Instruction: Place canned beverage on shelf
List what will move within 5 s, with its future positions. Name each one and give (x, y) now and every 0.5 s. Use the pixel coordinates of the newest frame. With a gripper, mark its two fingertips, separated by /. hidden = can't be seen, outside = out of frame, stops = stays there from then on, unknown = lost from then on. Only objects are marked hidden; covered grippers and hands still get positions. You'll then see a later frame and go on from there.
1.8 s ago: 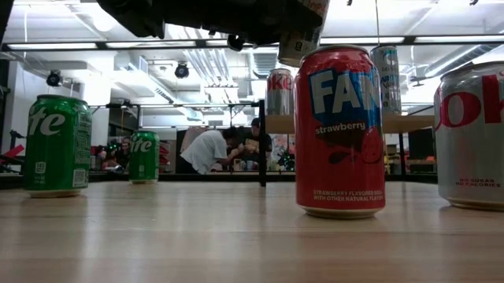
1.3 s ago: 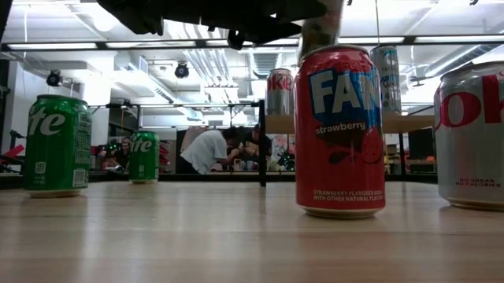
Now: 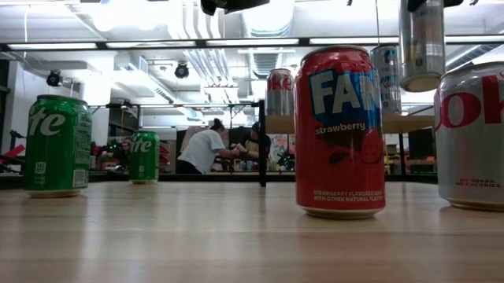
slim silver-white beverage can: (421, 39) (384, 20) (377, 0) (385, 22) (387, 36) (389, 50) (373, 32) (353, 5) (357, 0) (411, 4) (423, 17)
robot's right gripper: (417, 10)/(424, 26) outside/(389, 6) outside (377, 21)/(390, 16) (374, 31)/(388, 31) (381, 39)/(395, 36) (381, 31)/(394, 29) outside outside outside outside/(428, 2)

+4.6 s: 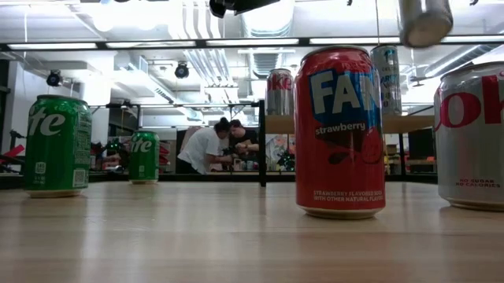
slim silver-white beverage can: (423, 5) (423, 20) (423, 34) (422, 47) (415, 49) (403, 46) (394, 43) (397, 40) (356, 20) (313, 3) (304, 2)
robot's left gripper: outside outside outside outside (359, 25)/(391, 5) (386, 51)/(421, 29) (398, 53)/(429, 31) (408, 53)/(427, 40) (368, 10)/outside outside (313, 3)/outside
robot's right gripper: outside outside/(428, 3) (418, 15)/(422, 29) (419, 21)/(418, 37) (411, 23)/(410, 38) (405, 21)/(405, 37) (391, 14)/(390, 33) (381, 2)/(379, 27) outside outside outside

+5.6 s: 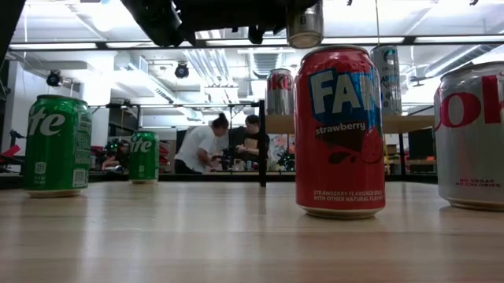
slim silver-white beverage can: (304, 7) (331, 12) (361, 19) (399, 30) (432, 42) (434, 49) (433, 52) stops
robot's left gripper: (313, 3)/outside (312, 4)/outside (312, 14)/outside (302, 9)/outside (302, 11)/outside (302, 11)/outside (302, 10)/outside (302, 9)/outside (301, 8)/outside (301, 6)/outside (300, 2)/outside
robot's right gripper: outside outside (358, 2)/(368, 12) (392, 16)/(399, 24) (416, 19)/(420, 28) (420, 26)/(427, 31) (420, 27)/(428, 32) (419, 28)/(429, 33) (415, 29)/(426, 30) (417, 34)/(430, 35) (414, 36)/(427, 37)

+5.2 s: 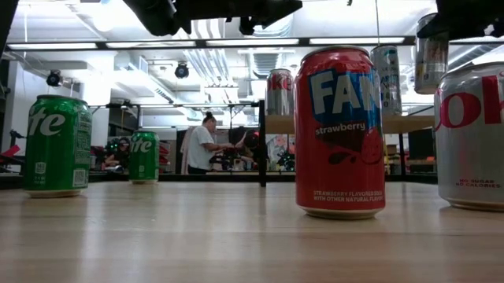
slim silver-white beverage can: (432, 53) (431, 41) (433, 48) (434, 59) (433, 65) (430, 67) (429, 69) (428, 71) (427, 74) (427, 77) (431, 77)
robot's left gripper: (300, 2)/outside (301, 1)/outside outside outside outside outside outside outside outside stops
robot's right gripper: (413, 36)/(427, 36) (408, 25)/(423, 23) (409, 32)/(425, 32) (412, 46)/(429, 45) (412, 50)/(429, 49) (409, 51)/(427, 49) (408, 53)/(427, 52) (403, 56)/(424, 53) stops

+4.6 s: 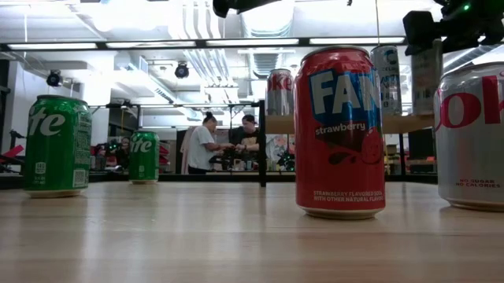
slim silver-white beverage can: (427, 77) (432, 77) (438, 77) (435, 70) (432, 70) (428, 75) (425, 78) stops
robot's right gripper: (401, 56)/(425, 53) (404, 57)/(426, 53) (408, 57)/(426, 54) (408, 46)/(427, 44) (409, 50)/(430, 48) (405, 55)/(426, 52) (401, 60)/(421, 57) (399, 61)/(422, 56) (401, 59)/(424, 54) (403, 55)/(427, 49) (403, 55)/(426, 49)

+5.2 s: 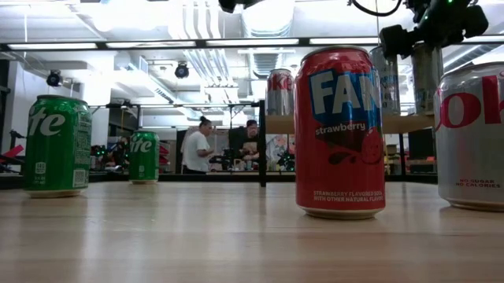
slim silver-white beverage can: (428, 79) (428, 79) (428, 79) (428, 79) (427, 71) (426, 51) (426, 39) (421, 31) (413, 19) (408, 10) (407, 6)
robot's left gripper: outside outside outside outside outside outside outside outside outside (372, 12)/outside (394, 18)/outside
robot's right gripper: (402, 56)/(426, 50) (403, 58)/(424, 53) (404, 59)/(425, 54) (405, 57)/(426, 52) (406, 51)/(427, 46) (401, 31)/(421, 26) (399, 20)/(418, 16) (395, 19)/(414, 17) (379, 7)/(393, 13) outside/(378, 9) outside/(375, 4)

